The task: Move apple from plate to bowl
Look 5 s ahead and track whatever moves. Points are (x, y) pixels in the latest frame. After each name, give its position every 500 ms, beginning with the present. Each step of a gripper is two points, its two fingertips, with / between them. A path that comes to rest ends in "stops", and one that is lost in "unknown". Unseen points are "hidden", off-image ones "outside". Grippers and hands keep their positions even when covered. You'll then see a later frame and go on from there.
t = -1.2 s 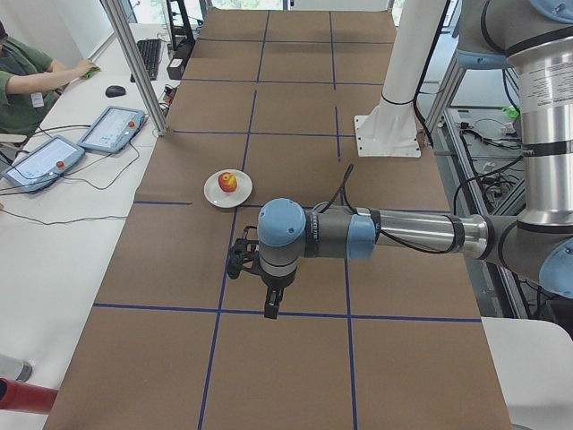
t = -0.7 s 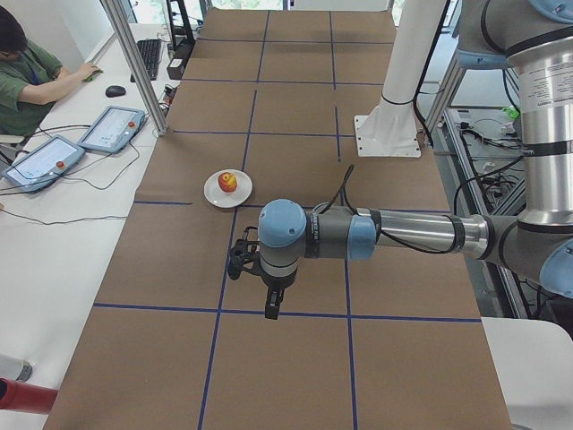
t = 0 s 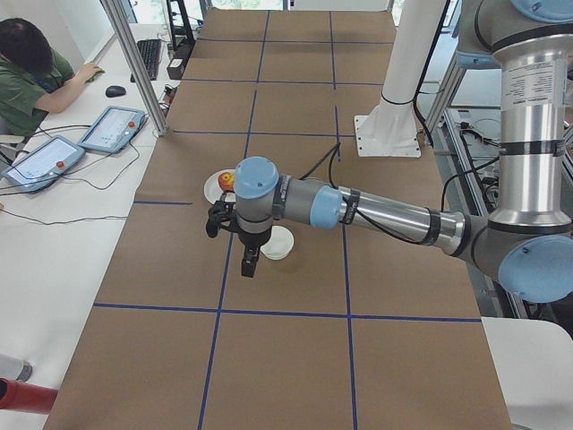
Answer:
red and yellow apple: (227, 182) (227, 182) (227, 182) (227, 182) (227, 182) (227, 182) (227, 182) (227, 182) (234, 182) (241, 182) (249, 189)
robot's left gripper: (250, 273)/(258, 243) (225, 206)/(232, 184) (228, 179)/(231, 161) (223, 183)/(225, 165) (229, 184)/(231, 168) (228, 189)/(229, 172) (226, 194)/(227, 177) (228, 194)/(230, 178) (227, 192)/(228, 178) (230, 185)/(232, 171) (251, 203)/(255, 187)

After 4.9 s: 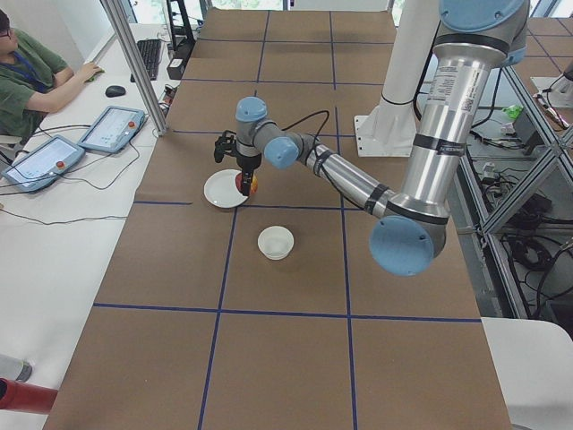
red and yellow apple: (246, 183) (259, 210) (271, 234) (273, 237) (274, 240) (275, 242) (275, 242) (275, 242) hidden hidden hidden
robot's left gripper: (245, 195)/(249, 180) (267, 231)/(270, 213) (271, 246)/(272, 229) (273, 248)/(274, 231) (274, 250)/(275, 233) (275, 243)/(277, 221) (262, 253)/(268, 230) (252, 288)/(264, 262) (262, 305)/(274, 275) (270, 313)/(279, 281) (270, 310)/(279, 278)

